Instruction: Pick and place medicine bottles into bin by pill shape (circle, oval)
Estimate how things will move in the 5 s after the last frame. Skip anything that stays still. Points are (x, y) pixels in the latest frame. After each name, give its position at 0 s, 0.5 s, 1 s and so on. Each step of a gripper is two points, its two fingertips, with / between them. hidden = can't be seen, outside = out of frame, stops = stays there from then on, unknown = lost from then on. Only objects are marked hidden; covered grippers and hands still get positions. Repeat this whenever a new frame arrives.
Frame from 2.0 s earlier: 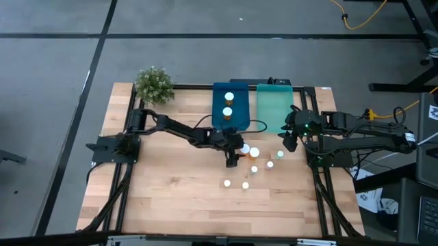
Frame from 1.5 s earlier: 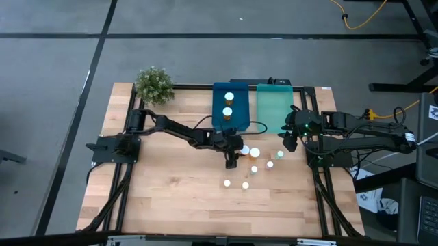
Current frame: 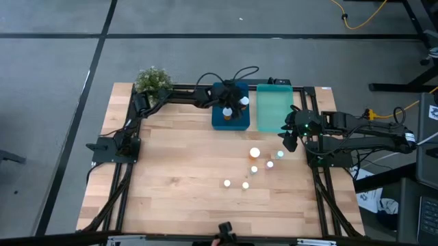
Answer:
robot's left gripper: (242, 101)/(245, 106) (240, 99)/(243, 104) (238, 100)/(240, 105) (236, 101)/(238, 106) (235, 101)/(238, 108) (238, 97)/(241, 105) (246, 117)/(248, 127) (245, 132)/(245, 142) (243, 145)/(242, 155) (245, 149)/(245, 158) (250, 150)/(251, 159)

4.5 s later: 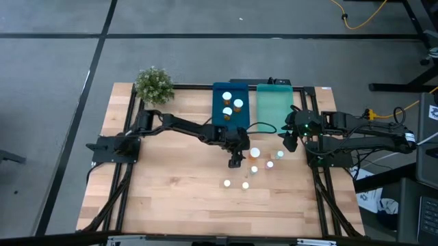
amber pill bottle with white cap: (254, 154) (254, 154) (255, 154) (256, 154) (250, 131) (247, 127) (244, 122) (242, 118) stops
amber pill bottle with white cap: (227, 113) (227, 113) (227, 113) (227, 113) (227, 113) (224, 114) (221, 114) (218, 115) (218, 115) hidden hidden
robot's left gripper: (245, 149)/(245, 158) (250, 150)/(251, 159) (257, 149)/(257, 159) (257, 151)/(257, 159) (251, 128)/(252, 135) (240, 109)/(241, 115) (242, 116)/(243, 122) (241, 115)/(243, 123) (242, 114)/(244, 123) (244, 110)/(245, 119) (227, 125)/(228, 134)

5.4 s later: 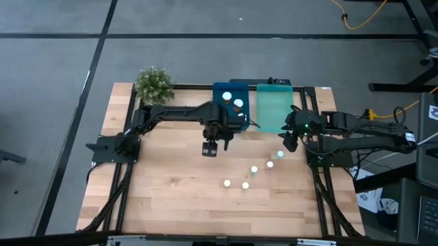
robot's left gripper: (210, 136)/(209, 146) (194, 136)/(194, 147) (189, 140)/(189, 150) (194, 140)/(194, 150) (195, 139)/(195, 149) (196, 139)/(196, 149) stops
robot's right gripper: (279, 135)/(282, 129) (291, 147)/(294, 142) (296, 167)/(299, 163) (297, 176)/(300, 172) (295, 176)/(298, 172) (285, 163)/(292, 155) (281, 160)/(287, 153) (280, 162)/(285, 154) (276, 158)/(281, 151) (278, 157)/(281, 153) (277, 143)/(280, 138)

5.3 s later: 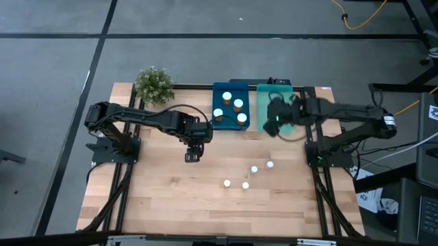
robot's right gripper: (272, 116)/(276, 112) (269, 100)/(272, 97) (268, 98)/(272, 96) (267, 98)/(273, 94) (272, 100)/(279, 95) (280, 144)/(285, 137) (282, 172)/(287, 165) (274, 173)/(279, 167) (267, 169)/(272, 162) (268, 167)/(271, 162) (276, 144)/(279, 139)

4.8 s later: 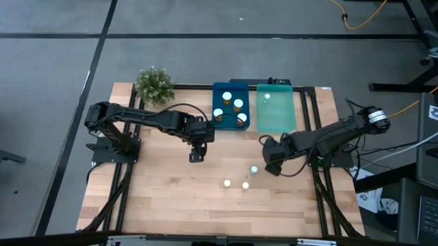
robot's left gripper: (205, 138)/(205, 149) (207, 138)/(207, 149) (206, 138)/(207, 149) (206, 138)/(207, 149) (206, 138)/(207, 149) (206, 138)/(207, 149) (206, 138)/(207, 149) (207, 138)/(208, 149) (195, 140)/(194, 151) (183, 126)/(186, 136) (175, 122)/(179, 130)
robot's right gripper: (272, 159)/(274, 154) (277, 119)/(281, 115) (274, 103)/(278, 101) (275, 103)/(279, 101) (275, 102)/(280, 100) (275, 101)/(281, 98) (273, 108)/(278, 104) (273, 143)/(277, 137) (272, 147)/(276, 141) stops

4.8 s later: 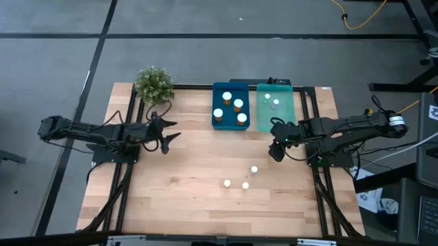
robot's right gripper: (270, 147)/(274, 141) (269, 147)/(273, 141) (269, 146)/(273, 140) (269, 145)/(273, 139) (268, 153)/(270, 146) (271, 179)/(271, 172) (268, 189)/(268, 181) (268, 180)/(269, 172) (262, 173)/(263, 165) (259, 175)/(260, 166) (256, 173)/(257, 165)

